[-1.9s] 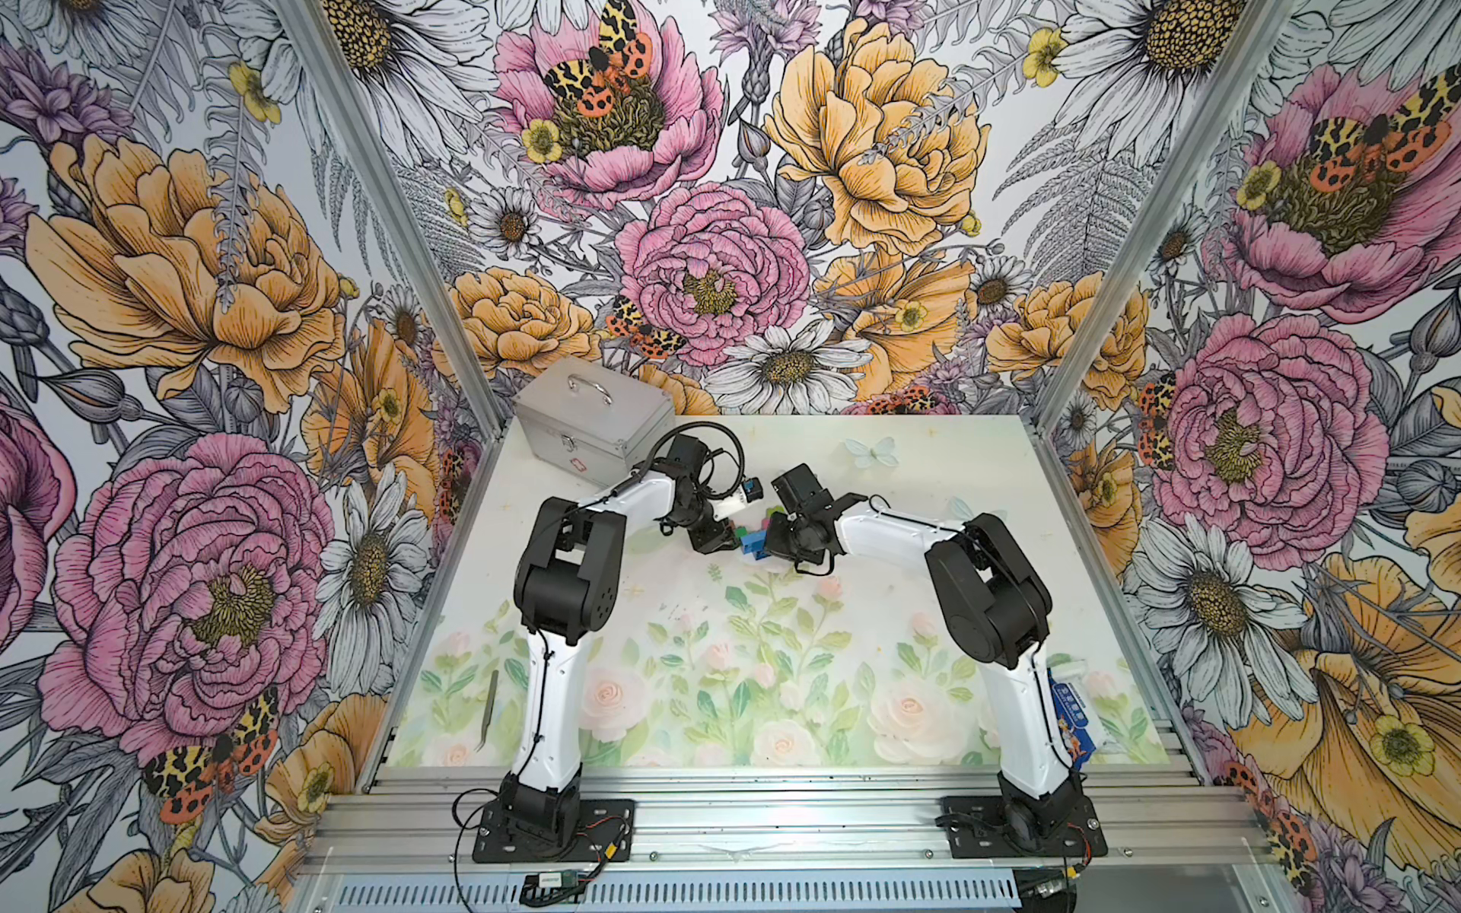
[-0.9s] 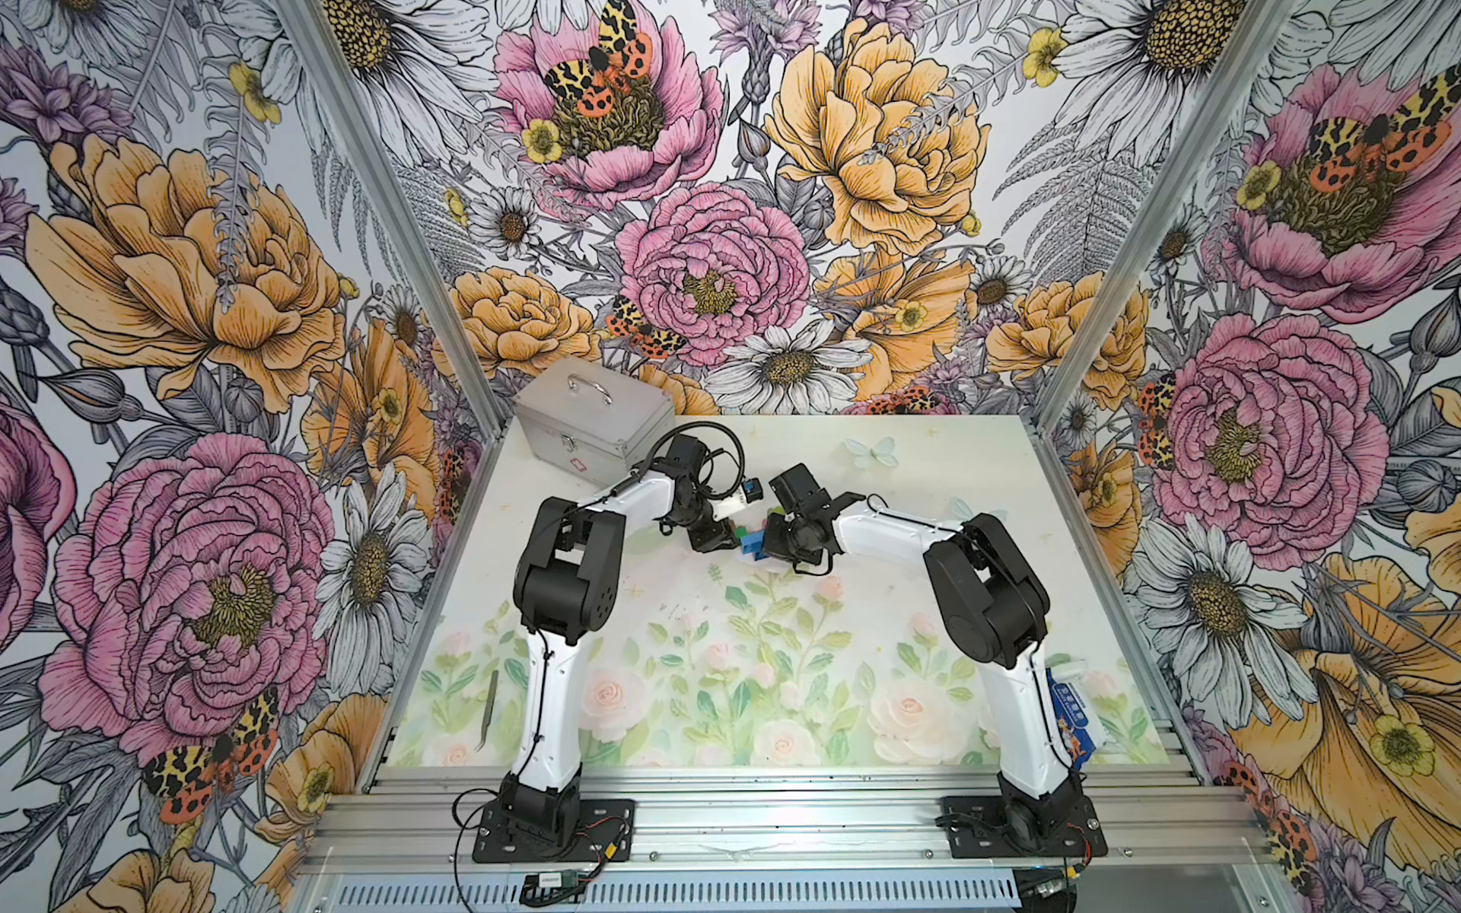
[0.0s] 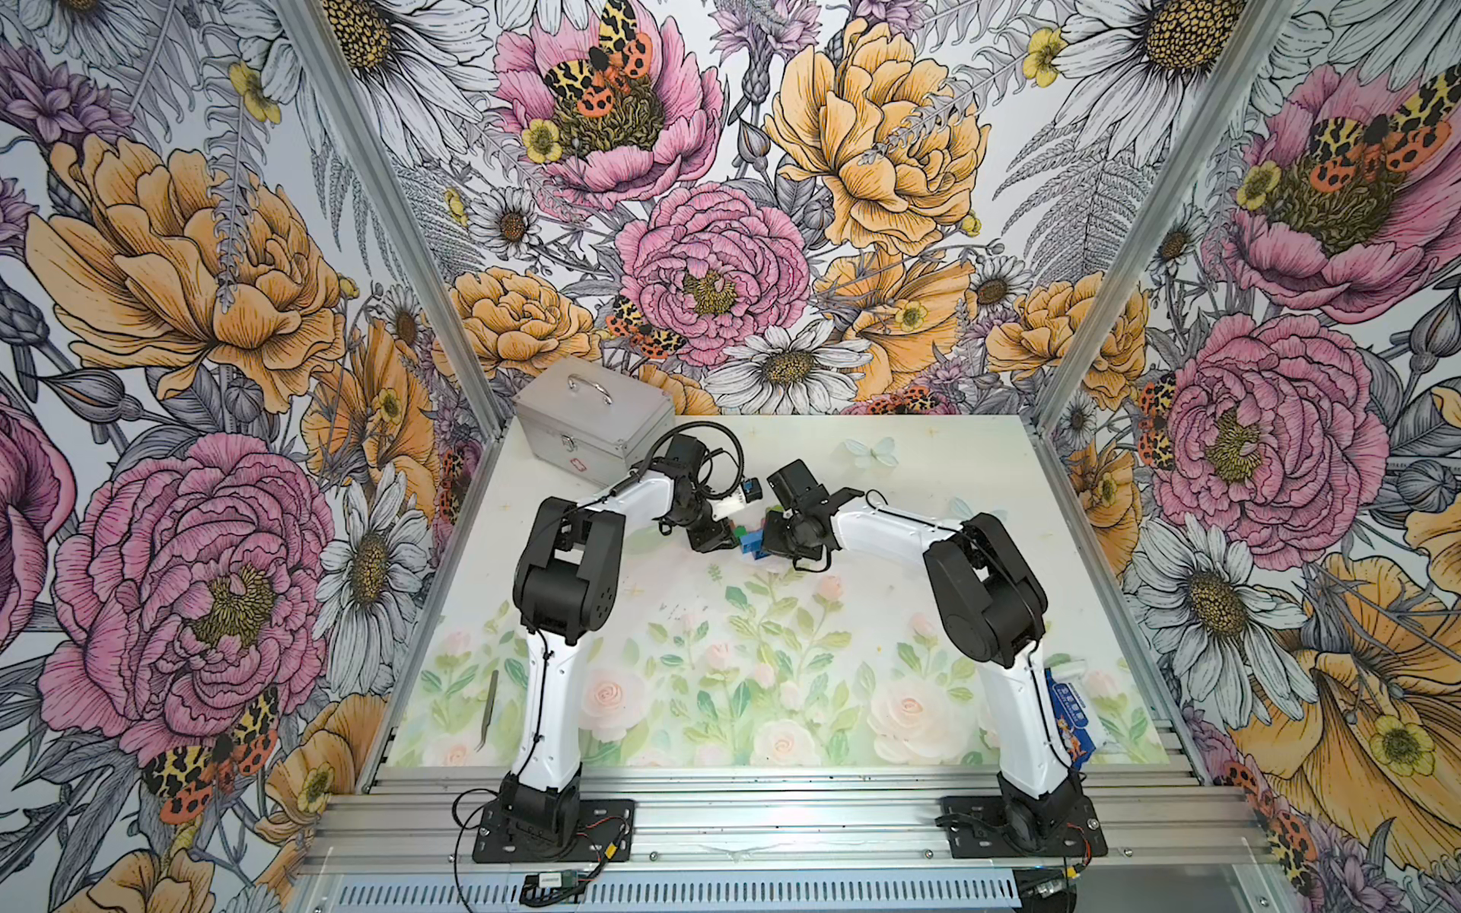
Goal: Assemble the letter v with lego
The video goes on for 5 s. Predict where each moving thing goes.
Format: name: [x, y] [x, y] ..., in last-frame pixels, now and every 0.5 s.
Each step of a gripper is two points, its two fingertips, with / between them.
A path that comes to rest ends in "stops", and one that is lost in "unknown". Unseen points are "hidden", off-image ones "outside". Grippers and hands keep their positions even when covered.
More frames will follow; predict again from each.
left gripper: [730, 548]/[742, 539] [728, 548]/[740, 539] [728, 551]/[740, 541] [728, 554]/[740, 542] [719, 554]/[737, 536] [719, 548]/[737, 532] [723, 552]/[739, 536] [703, 536]/[728, 520] [663, 528]/[678, 500] [644, 542]/[653, 509] [629, 560]/[631, 523]
right gripper: [756, 555]/[767, 527] [756, 552]/[765, 525] [756, 552]/[765, 525] [756, 552]/[765, 525] [756, 552]/[765, 525] [756, 552]/[765, 525] [756, 552]/[765, 525] [749, 555]/[760, 527] [747, 563]/[756, 531] [808, 567]/[816, 532] [879, 570]/[885, 532]

